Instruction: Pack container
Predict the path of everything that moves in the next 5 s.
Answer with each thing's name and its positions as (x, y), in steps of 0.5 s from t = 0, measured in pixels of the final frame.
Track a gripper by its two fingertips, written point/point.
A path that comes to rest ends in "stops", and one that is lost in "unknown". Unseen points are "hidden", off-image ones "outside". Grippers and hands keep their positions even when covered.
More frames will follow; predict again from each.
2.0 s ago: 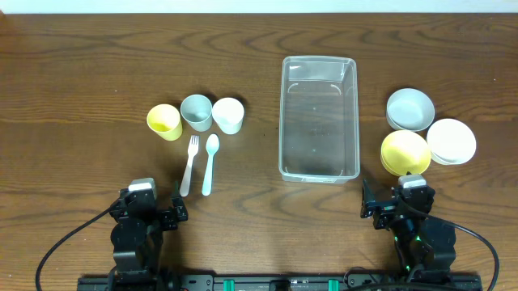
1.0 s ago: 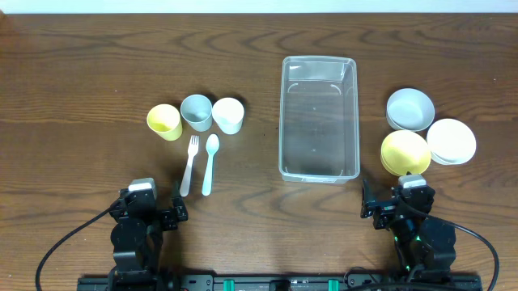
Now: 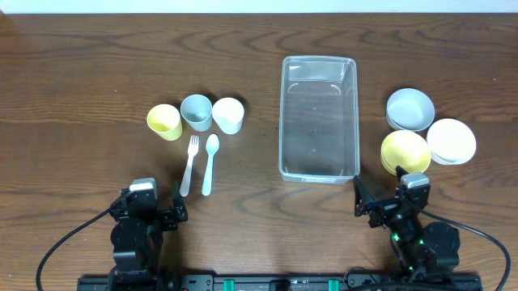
white bowl: (451, 141) (451, 141) (451, 141) (451, 141) (451, 141) (450, 141) (460, 135) (430, 77) (320, 68) (312, 86) (308, 94)
robot's left gripper: (134, 186)/(175, 182) (145, 187)/(184, 183) (144, 178)/(184, 173) (150, 183)/(188, 177) (152, 187)/(189, 181) stops
robot's right gripper: (353, 177)/(392, 169) (352, 177)/(387, 173) (373, 139)/(415, 149) (453, 103)/(497, 126) (462, 139)/(495, 163) (469, 158)/(487, 172) (481, 168)/(481, 168) (427, 79)/(427, 79) (333, 86)/(333, 86) (318, 81)/(336, 85) (438, 91)/(461, 105)

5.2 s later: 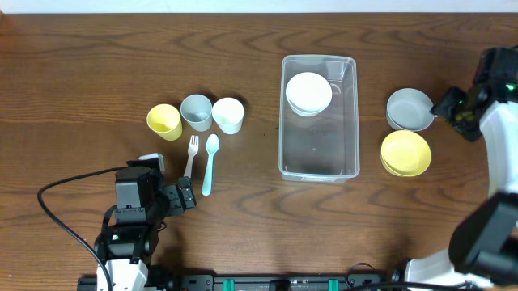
grey bowl: (410, 110) (410, 110) (411, 78) (374, 78) (327, 88) (308, 92) stops
yellow bowl: (405, 153) (405, 153) (405, 153) (405, 153) (405, 153) (405, 153) (405, 152) (393, 139) (345, 86) (308, 83) (307, 87)
robot's right gripper: (432, 112)/(455, 128) (416, 125)/(425, 132) (427, 94)/(427, 94) (331, 74)/(331, 74) (314, 89)/(326, 91) (383, 83)/(404, 91) (416, 147)/(436, 160) (421, 161)/(421, 161) (373, 68)/(373, 68) (322, 95)/(322, 95) (323, 75)/(344, 81)

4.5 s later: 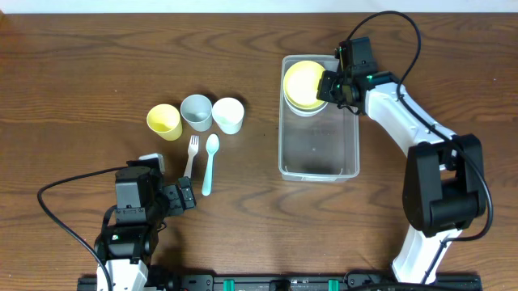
yellow cup: (164, 122) (164, 122) (164, 122) (165, 122) (165, 122) (176, 119) (213, 108) (250, 98) (298, 118) (298, 119) (285, 124)
clear plastic container: (319, 118) (319, 118) (319, 118) (319, 118) (319, 118) (319, 118) (319, 118) (319, 118) (319, 118) (317, 118) (303, 120)
robot's left gripper: (152, 187)/(190, 181) (152, 187)/(190, 181) (159, 181)/(196, 175) (147, 150)/(186, 141) (123, 134)/(160, 117) (140, 129)/(156, 122) (131, 131)/(131, 130) (220, 89)/(221, 89) (287, 111)/(288, 111) (286, 107)/(289, 108) (267, 85)/(298, 97)
robot's right gripper: (322, 95)/(322, 95) (329, 71)/(352, 77) (425, 101)/(460, 125) (418, 118)/(453, 143) stops

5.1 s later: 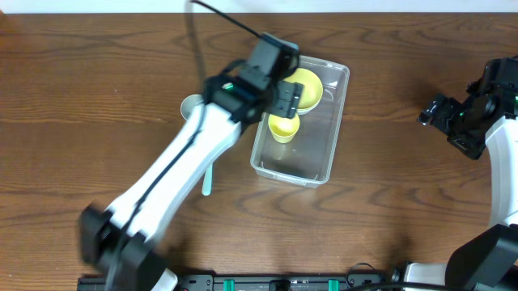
grey cup: (197, 112) (197, 112) (196, 112) (243, 106) (285, 105) (313, 127) stops
white cup: hidden (228, 116) (228, 116) (228, 116) (228, 116) (228, 116) (228, 116) (228, 116) (228, 116) (223, 115) (256, 119)
robot's left gripper: (259, 83)/(291, 94) (164, 104)/(196, 102) (182, 114)/(184, 113) (181, 89)/(182, 89) (287, 107)/(288, 107) (306, 123)/(307, 123) (296, 119)/(313, 127) (210, 74)/(239, 79) (200, 112)/(218, 112) (207, 115)/(208, 115) (241, 95)/(242, 95)

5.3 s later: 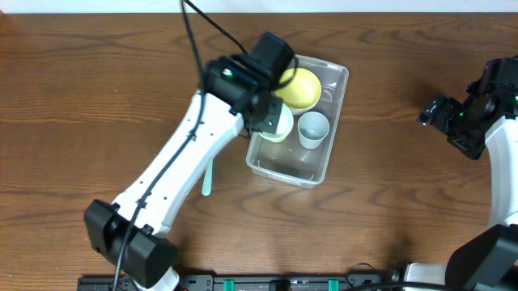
yellow cup: (276, 124) (276, 124) hidden (278, 121) (278, 119) (287, 121) (296, 123) stops
grey cup: (313, 129) (313, 129) (313, 129) (313, 129) (313, 129) (322, 127) (332, 124) stops
white cup: (276, 121) (288, 144) (291, 145) (291, 145) (290, 144) (302, 145) (315, 146) (321, 146) stops
light blue spoon: (210, 164) (210, 164) (210, 164) hidden (210, 164) (210, 164) (210, 164) (210, 165) (211, 166) (212, 168) (260, 149)
clear plastic container: (299, 120) (299, 120) (299, 120) (299, 120) (299, 120) (307, 120) (316, 120) stops
robot's left gripper: (260, 119)/(260, 119) (273, 139)/(274, 139) (276, 141)/(280, 142) (259, 137)/(280, 142) (233, 136)/(237, 136) (257, 144)/(258, 144) (241, 153)/(264, 156) (203, 146)/(226, 148) (205, 159)/(225, 162) (214, 168)/(215, 168) (256, 118)/(258, 119)

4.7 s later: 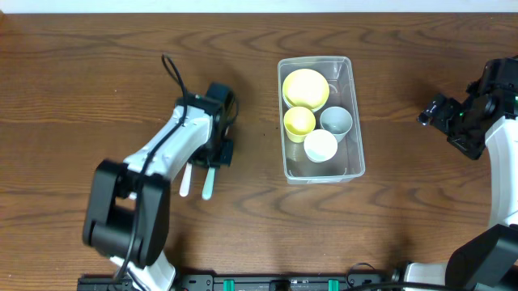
light blue spoon: (212, 168) (291, 136) hidden hidden hidden hidden (319, 172) stops
robot's left gripper: (214, 165)/(216, 165) (292, 135)/(293, 137) (324, 179)/(324, 181) (319, 182)/(319, 184) (331, 157)/(331, 159) (325, 138)/(328, 169) (203, 107)/(236, 129) (167, 148)/(198, 153) (183, 162)/(201, 165) (192, 153)/(194, 153) (291, 132)/(292, 133)

